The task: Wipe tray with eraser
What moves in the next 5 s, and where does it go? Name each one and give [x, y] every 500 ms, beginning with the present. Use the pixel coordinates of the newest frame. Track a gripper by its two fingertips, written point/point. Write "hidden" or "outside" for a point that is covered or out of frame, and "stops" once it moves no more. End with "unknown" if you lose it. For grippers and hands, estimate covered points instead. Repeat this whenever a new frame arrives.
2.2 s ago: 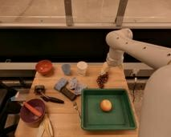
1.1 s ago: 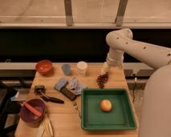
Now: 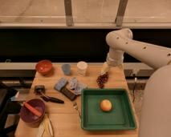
robot's right gripper: [105, 74]/[123, 71] [104, 75]/[121, 72] [88, 78]/[103, 72] [72, 84]/[86, 74] [71, 85]/[84, 75] [59, 99]/[71, 86] [59, 101]/[70, 88] [62, 97]/[73, 86] [61, 97]/[72, 86] [61, 98]/[73, 88] [63, 99]/[72, 90]

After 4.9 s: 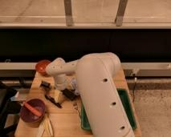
dark rectangular eraser: [68, 94] [64, 98] [63, 98] [64, 99] [64, 99] [65, 99] [68, 99] [67, 100] [67, 100] [66, 101] [63, 104]
black-handled brush: [49, 95] [50, 94] [50, 94] [53, 94] stops
robot's right gripper: [62, 99]/[73, 89] [65, 96]/[69, 92] [66, 94]/[68, 93] [66, 94]/[68, 92] [66, 94]/[68, 92] [65, 96]/[70, 91] [62, 100]/[74, 89] [60, 101]/[73, 91] [60, 103]/[72, 92] [60, 105]/[72, 95] [64, 103]/[69, 99]

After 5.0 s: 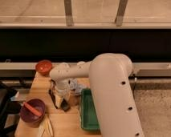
dark rectangular eraser: [63, 104] [64, 103] [70, 95] [76, 86] [88, 88] [97, 96] [94, 108] [98, 111] [102, 108] [98, 106] [99, 108]
red-yellow apple: hidden hidden hidden [106, 106] [106, 106] [106, 106] [106, 106] [107, 105] [112, 104] stops
robot's right gripper: [64, 103]/[69, 99] [65, 101]/[67, 100] [68, 92]/[70, 90] [76, 82]/[78, 81] [91, 84]/[93, 83] [99, 92]/[102, 92] [96, 105]/[98, 104] [100, 108]/[102, 108] [105, 105]/[108, 105] [100, 101]/[103, 100] [99, 105]/[101, 105]

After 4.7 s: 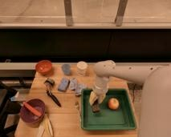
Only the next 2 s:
dark rectangular eraser: [95, 106] [101, 110] [103, 111] [99, 111] [98, 112]
robot's right gripper: [98, 102]/[100, 101] [103, 108]/[106, 107] [106, 108]/[108, 107] [101, 108]/[103, 107] [100, 109]/[103, 109]

